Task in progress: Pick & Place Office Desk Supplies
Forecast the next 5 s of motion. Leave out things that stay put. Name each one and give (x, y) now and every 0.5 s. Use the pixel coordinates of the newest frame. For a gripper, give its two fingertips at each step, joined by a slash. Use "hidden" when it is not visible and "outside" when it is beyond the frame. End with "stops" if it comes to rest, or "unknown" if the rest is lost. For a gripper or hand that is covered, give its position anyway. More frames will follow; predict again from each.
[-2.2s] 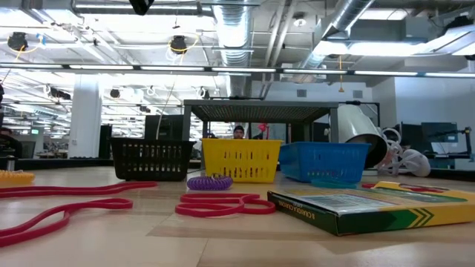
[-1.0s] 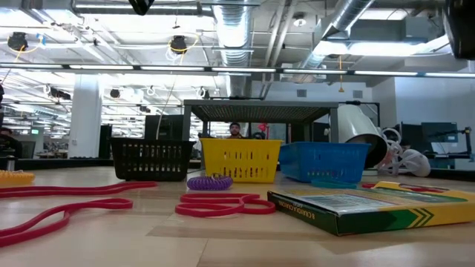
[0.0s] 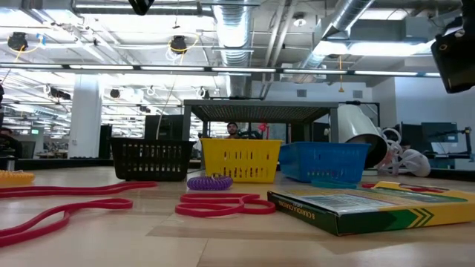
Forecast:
yellow spiral coil keychain: hidden hidden (469, 76) (350, 95) (315, 119) (315, 131) (318, 133) hidden hidden hidden hidden
robot's right gripper: outside outside outside (338, 90)/(338, 90) (318, 123)/(318, 123) (317, 128)/(317, 128) (318, 129)/(322, 131) (312, 126)/(329, 135) (347, 75)/(359, 88) (419, 68)/(438, 89) (423, 107)/(443, 137)

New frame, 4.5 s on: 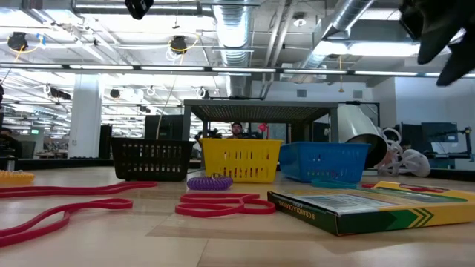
yellow and green crayon box: (375, 207) (375, 207) (368, 207) (353, 208) (350, 208) (348, 208) (347, 208) (347, 208) (347, 208) (347, 208) (350, 172)
red rubber band: (224, 205) (224, 205) (219, 205) (209, 205) (207, 205) (206, 205) stops
robot's right gripper: (420, 67)/(439, 87) (421, 104)/(441, 134) (432, 155)/(460, 192) (391, 158)/(415, 194) (383, 169)/(408, 202) (397, 189)/(408, 203) (398, 188)/(415, 210) (390, 185)/(421, 220) (384, 180)/(408, 209) (381, 175)/(405, 203) (390, 183)/(391, 185)

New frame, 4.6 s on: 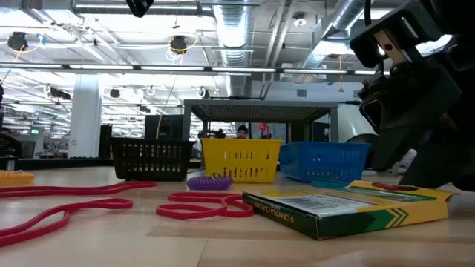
yellow and green crayon box: (347, 208) (351, 158) (354, 108) (339, 55) (266, 3) hidden hidden hidden hidden hidden hidden
red rubber band: (205, 205) (202, 207) (198, 208) stops
robot's right gripper: (380, 173)/(402, 199) (391, 184)/(392, 185) (408, 120)/(408, 121) outside outside outside outside outside outside outside outside

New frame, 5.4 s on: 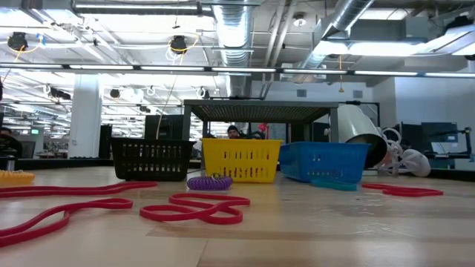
yellow and green crayon box: hidden (180, 86) (163, 81) (148, 89) (147, 104) (149, 112) (149, 118) (147, 125) (145, 131) hidden hidden
robot's left gripper: outside (191, 77)/(192, 74) (169, 94)/(171, 91) (161, 97)/(162, 94) (158, 120)/(160, 117) (163, 121)/(165, 118) (161, 136)/(164, 134) (162, 140)/(165, 137) (160, 144)/(169, 136) (159, 145)/(177, 128) (149, 123)/(163, 108)

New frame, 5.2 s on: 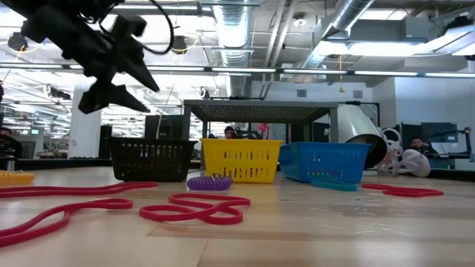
yellow spiral coil keychain: (14, 178) (14, 178) (14, 178) (14, 178) (14, 178) (14, 178) (14, 178) (17, 178) (29, 176) (90, 128) (164, 67)
robot's left gripper: (146, 110)/(157, 92) (40, 61)/(16, 21) outside (31, 138)/(13, 128) (29, 148)/(8, 144) (23, 161)/(3, 159) (25, 161)/(7, 159) (12, 183)/outside (4, 183)/(2, 183) (40, 137)/(39, 136) (167, 39)/(167, 39)

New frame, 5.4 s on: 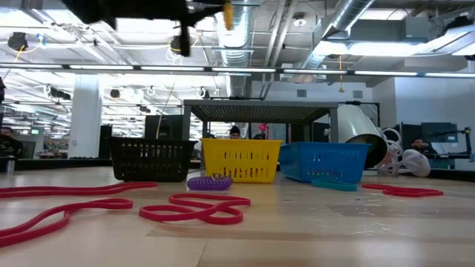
yellow spiral coil keychain: (228, 15) (279, 9) (286, 3) hidden hidden hidden hidden hidden hidden hidden hidden
robot's left gripper: (230, 4)/(230, 4) outside outside outside outside outside outside outside outside outside outside
robot's right gripper: outside outside outside outside outside outside outside outside outside outside (339, 5)/(340, 6)

